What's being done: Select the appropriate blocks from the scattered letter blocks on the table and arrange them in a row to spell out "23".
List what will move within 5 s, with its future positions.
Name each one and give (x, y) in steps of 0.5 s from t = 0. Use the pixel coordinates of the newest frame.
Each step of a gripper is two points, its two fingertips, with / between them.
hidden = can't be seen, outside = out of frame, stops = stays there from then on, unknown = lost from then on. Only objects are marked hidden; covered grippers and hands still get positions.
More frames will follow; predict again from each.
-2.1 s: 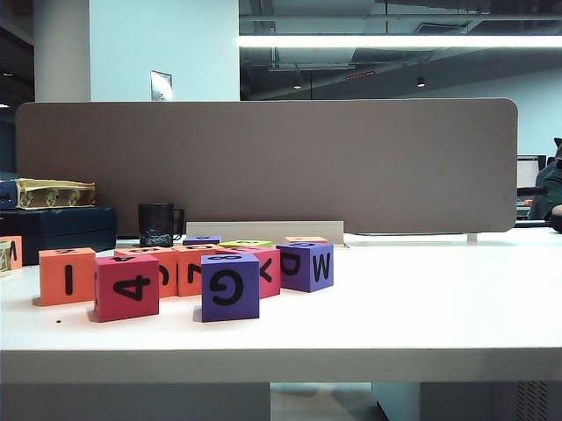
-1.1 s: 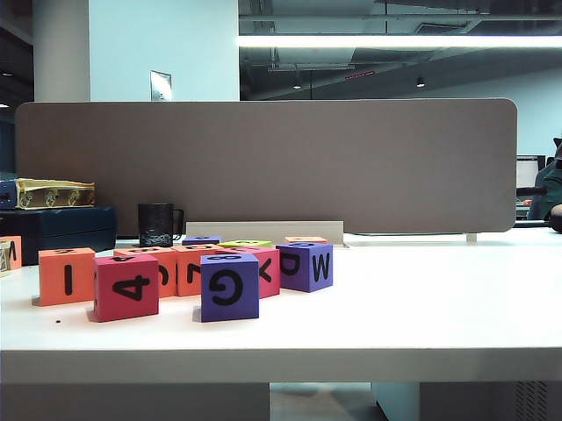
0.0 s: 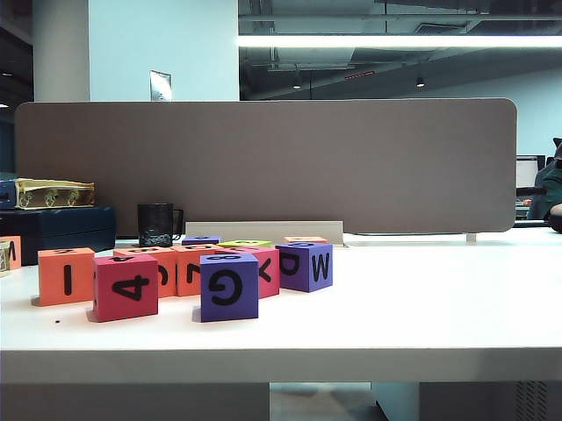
green letter block: (245, 261) (245, 261) (245, 261) (245, 261) (245, 261) (245, 261) (245, 261) (245, 261) (245, 261) (245, 256) (248, 237)
robot's left gripper: outside outside (63, 77)/(64, 76) (161, 104)/(162, 104) (202, 133)/(203, 133) (241, 173)/(242, 173) (233, 204)/(258, 200) (229, 227)/(268, 224) (224, 245)/(263, 246) (231, 252)/(258, 253) (234, 227)/(262, 225)

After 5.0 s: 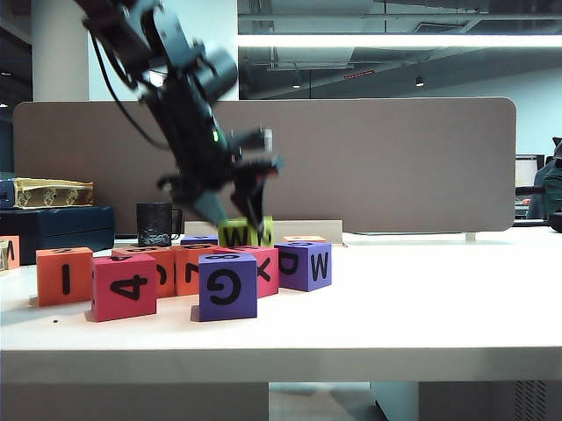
green letter block: (246, 239) (316, 187) (350, 247) (379, 275) (388, 282) (389, 282) (389, 281) (390, 280) (392, 279) (391, 266) (384, 241)
robot's left gripper: (234, 230)/(262, 229) (297, 181)/(328, 173) (335, 237)/(369, 236) (363, 252)/(400, 252) (367, 271)/(423, 273) (363, 227)/(391, 239) (381, 217)/(373, 244) (407, 242)/(393, 276) (411, 259)/(401, 285) (406, 253)/(420, 271) (371, 225)/(409, 231)

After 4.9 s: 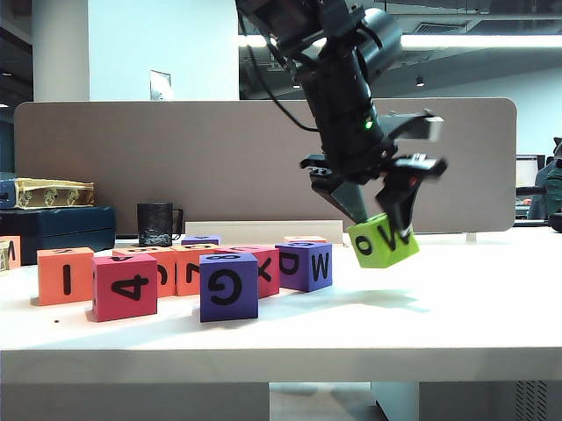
green letter block: (383, 240) (391, 244) (379, 256) (387, 268) (391, 267) (399, 243) (388, 243) (375, 267) (384, 269) (373, 269) (361, 272)
robot's left gripper: (372, 227)/(407, 236) (372, 239)/(418, 228) (343, 245)/(381, 241) (366, 264)/(409, 259) (367, 269)/(427, 264) (372, 242)/(436, 242) (364, 232)/(426, 235) (354, 264)/(414, 276) (362, 267)/(427, 280) (356, 274)/(431, 293) (341, 249)/(406, 276)

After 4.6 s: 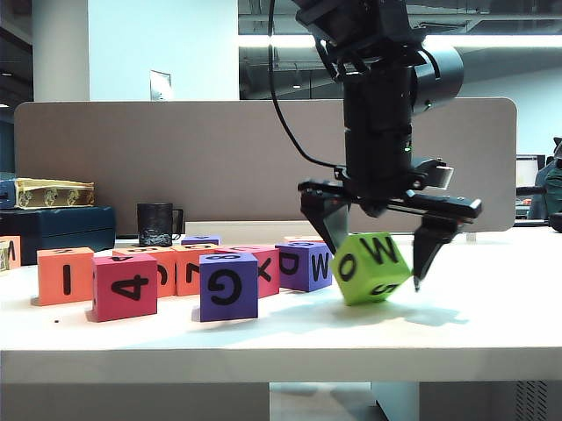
green letter block: (371, 268) (359, 272) (347, 276) (342, 278) (342, 279) (342, 280) (337, 279) (357, 278) (382, 277) (386, 277) (390, 278)
robot's left gripper: (349, 267)/(421, 290) (340, 249)/(405, 277) (332, 246)/(362, 284) (336, 247)/(356, 283) (351, 239)/(374, 277) (349, 248)/(366, 281) (345, 255)/(358, 280) (347, 249)/(389, 266) (363, 252)/(422, 252) (364, 244)/(430, 250) (363, 265)/(421, 270)

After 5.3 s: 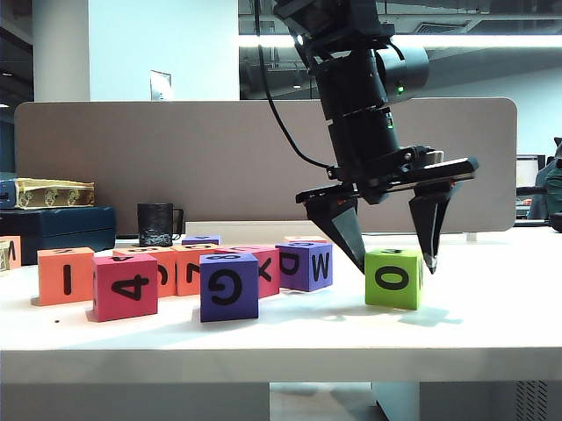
green letter block: (394, 278) (406, 278) stops
robot's left gripper: (370, 272)/(435, 272) (384, 277)/(452, 271) (368, 279)/(437, 274) (184, 197)/(229, 211) (113, 195)/(167, 197) (49, 196)/(107, 201) outside/(59, 219) (19, 255)/(89, 253) (29, 256)/(99, 248) (32, 250)/(100, 243) (31, 277)/(91, 272)

